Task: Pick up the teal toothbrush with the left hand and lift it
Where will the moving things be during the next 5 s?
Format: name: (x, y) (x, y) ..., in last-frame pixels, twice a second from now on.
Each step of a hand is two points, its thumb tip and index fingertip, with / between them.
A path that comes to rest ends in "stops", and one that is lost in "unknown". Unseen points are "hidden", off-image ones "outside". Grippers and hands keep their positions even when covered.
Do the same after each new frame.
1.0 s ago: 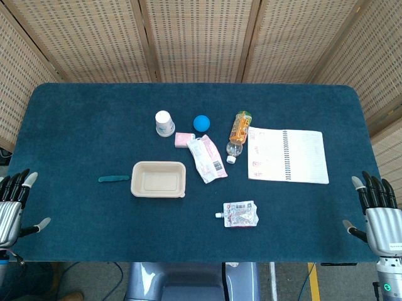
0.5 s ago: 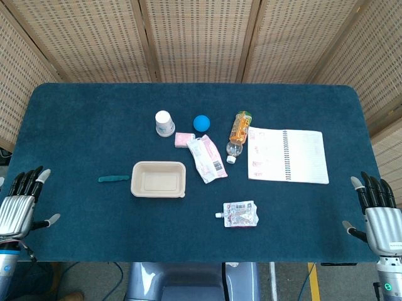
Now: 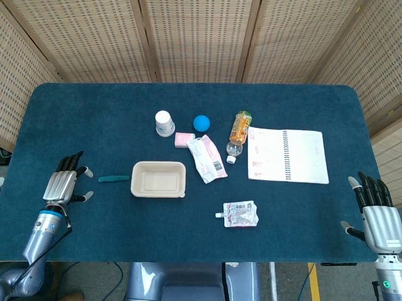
teal putty-like strip (the toothbrush): (114, 179) (114, 179) (114, 179) (114, 179) (113, 179) (112, 177) (111, 172) (139, 169) (197, 171) (224, 171) (236, 171)
left robot hand: (92, 193)/(92, 176) (101, 187)/(102, 176) (106, 184)/(107, 175) (106, 182)/(107, 175) (105, 182)/(106, 175) (104, 180)/(104, 174) (102, 176)/(103, 169) (131, 170)/(134, 163) (189, 170)/(193, 164) (217, 169)/(222, 164) (228, 169)/(234, 164)
right robot hand: (342, 223)/(350, 178) (341, 222)/(348, 177) (341, 221)/(349, 177) (342, 221)/(350, 176) (342, 221)/(349, 176) (342, 221)/(349, 176) (340, 221)/(347, 177) (329, 210)/(337, 166) (297, 189)/(299, 150) (268, 183)/(262, 154) (248, 182)/(241, 160)

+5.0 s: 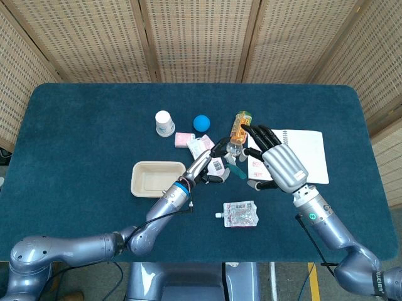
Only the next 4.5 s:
teal putty-like strip (the toothbrush): (236, 171) (236, 173) (236, 173) (236, 172) (236, 172) (237, 171) (235, 167) (224, 158) (178, 145) (126, 136)
left robot hand: (228, 169)/(234, 164) (228, 171)/(234, 167) (229, 172)/(236, 168) (231, 174)/(236, 169) (231, 175)/(235, 168) (230, 173)/(234, 167) (221, 167)/(225, 162) (193, 152)/(197, 148) (140, 133)/(144, 129) (99, 122)/(103, 119)
right robot hand: (248, 182)/(241, 160) (245, 181)/(240, 163) (240, 179)/(237, 164) (239, 176)/(237, 167) (239, 175)/(239, 168) (241, 174)/(241, 168) (246, 172)/(247, 167) (259, 170)/(258, 165) (277, 169)/(276, 164) (291, 168)/(290, 164)

